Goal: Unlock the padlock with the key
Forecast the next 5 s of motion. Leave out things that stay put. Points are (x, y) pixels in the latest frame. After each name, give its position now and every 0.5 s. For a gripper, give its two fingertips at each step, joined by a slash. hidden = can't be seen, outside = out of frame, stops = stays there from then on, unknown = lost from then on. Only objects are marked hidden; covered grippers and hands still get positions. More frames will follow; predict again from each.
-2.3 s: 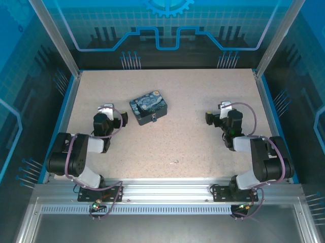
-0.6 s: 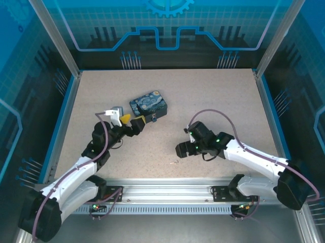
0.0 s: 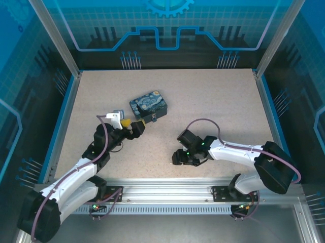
robot's left gripper: (130, 120)/(143, 121) (130, 121)/(143, 121) (131, 122)/(144, 122) (132, 122)/(145, 122) (133, 122)/(146, 122) (153, 120)/(161, 123) (157, 120)/(162, 113) (160, 119)/(162, 110) (164, 115)/(166, 107) (165, 115)/(167, 109) (167, 117)/(169, 111)
robot's right gripper: (175, 162)/(184, 162) (174, 163)/(180, 163) (176, 163)/(180, 164) (178, 163)/(179, 163) (177, 157)/(177, 157) (176, 139)/(176, 139) (177, 127)/(177, 127) (166, 121)/(166, 121) (159, 123)/(159, 123) (162, 121)/(162, 121) (167, 118)/(167, 118)

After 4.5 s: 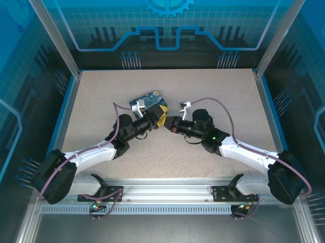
small silver key: hidden hidden (169, 119) (170, 119) (171, 119) (169, 124) (166, 130) stops
robot's left gripper: (165, 115)/(167, 109) (167, 117)/(169, 111) (168, 117)/(169, 113) (169, 117)/(170, 115) (169, 116)/(169, 116) (166, 116)/(167, 116) (166, 128)/(166, 128) stops
robot's right gripper: (162, 121)/(162, 121) (167, 118)/(167, 118) (170, 119)/(170, 119) (171, 118)/(171, 118) (173, 118)/(173, 118) (184, 119)/(187, 119) (178, 128)/(179, 125) (171, 136)/(172, 132) (169, 136)/(170, 134) (169, 133)/(169, 132) (168, 132)/(168, 132)

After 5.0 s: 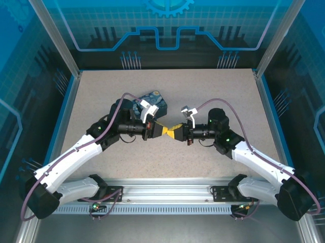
small silver key: (167, 132) (166, 125) (164, 124) (161, 124) (159, 123) (160, 124) (170, 126) (185, 128) (193, 129) (201, 130) (207, 131)
blue Starry Night tin box: (148, 108) (148, 108) (148, 108) (148, 108) (148, 108) (148, 108) (148, 108) (149, 109) (150, 111) (151, 114) (151, 116)
small padlock: (154, 119) hidden hidden hidden hidden hidden hidden (153, 120) (152, 124) (151, 127) hidden
robot's left gripper: (167, 130)/(167, 130) (156, 120)/(161, 122) (158, 117)/(162, 118) (161, 117)/(161, 117) (161, 117)/(161, 117) (161, 118)/(161, 118) (152, 108)/(160, 109) (155, 102)/(169, 103) (159, 103)/(172, 104) (161, 111)/(174, 113) (167, 124)/(180, 128)
robot's right gripper: (168, 132)/(168, 132) (169, 127)/(169, 127) (166, 124)/(166, 124) (162, 124)/(162, 124) (161, 125)/(161, 125) (161, 126)/(161, 126) (173, 126)/(173, 126) (191, 132)/(191, 132) (197, 133)/(197, 133) (203, 133)/(203, 133) (209, 134)/(209, 134)

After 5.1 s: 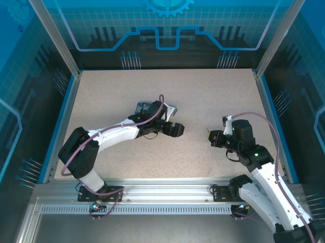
small silver key: (208, 131) (209, 131) (208, 132) (207, 133) (203, 134) (188, 130) (172, 127) stops
blue Starry Night tin box: (151, 116) (152, 117) (159, 120) (166, 123) (171, 125) (170, 125) (170, 126) (170, 126) (170, 126) stops
small padlock: hidden (150, 130) (155, 132) (159, 134) (163, 136) (163, 136) (162, 136) hidden hidden hidden hidden
robot's left gripper: (169, 125)/(182, 130) (162, 118)/(177, 121) (164, 120)/(178, 124) (175, 126)/(187, 131) (176, 130)/(189, 136) (150, 132)/(163, 135) (151, 138)/(162, 140) (153, 139)/(163, 140) (158, 136)/(167, 137) (164, 137)/(170, 138) (168, 138)/(172, 139)
robot's right gripper: (209, 134)/(210, 134) (210, 134)/(210, 134) (210, 135)/(210, 135) (210, 135)/(210, 135) (206, 137)/(206, 137) (186, 139)/(186, 139) (173, 129)/(174, 129) (172, 131)/(172, 131) (174, 131)/(175, 131) stops

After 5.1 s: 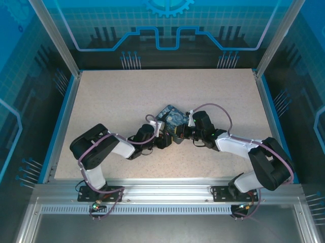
small silver key: (175, 128) (175, 128) (175, 128) (175, 128) (177, 129) (178, 141) (181, 135) (178, 139) (175, 140) (174, 139) (174, 138)
robot's right gripper: (176, 130)/(176, 130) (176, 130)/(176, 131) (176, 131)/(176, 131) (176, 131)/(176, 131) (179, 130)/(179, 130) (179, 144)/(179, 144) (182, 137)/(182, 137) (179, 143)/(179, 143) (177, 143)/(177, 143) (176, 141)/(176, 141) (175, 140)/(176, 140)

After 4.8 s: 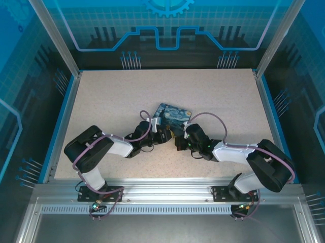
small silver key: (174, 138) (174, 137) (174, 136) (174, 134) (174, 133) (175, 132) (175, 131) (175, 131) (174, 129) (175, 132) (173, 135)
small padlock: (170, 131) (170, 131) (170, 129) (170, 127) (171, 126) (171, 125) (171, 124) (171, 124) (171, 123) (172, 127) (170, 130)
robot's left gripper: (170, 135)/(172, 134) (170, 135)/(173, 134) (170, 133)/(173, 133) (170, 131)/(173, 131) (171, 130)/(173, 129) (171, 129)/(174, 128) (172, 128)/(174, 128) (172, 128)/(174, 127) (171, 126)/(174, 126) (172, 130)/(175, 129) (167, 135)/(173, 133)
robot's right gripper: (175, 140)/(175, 140) (175, 140)/(175, 139) (175, 138)/(175, 138) (175, 136)/(175, 136) (175, 134)/(175, 134) (176, 132)/(176, 132) (176, 131)/(176, 131) (175, 131)/(175, 131) (174, 129)/(174, 129) (175, 133)/(175, 133) (174, 135)/(174, 135)

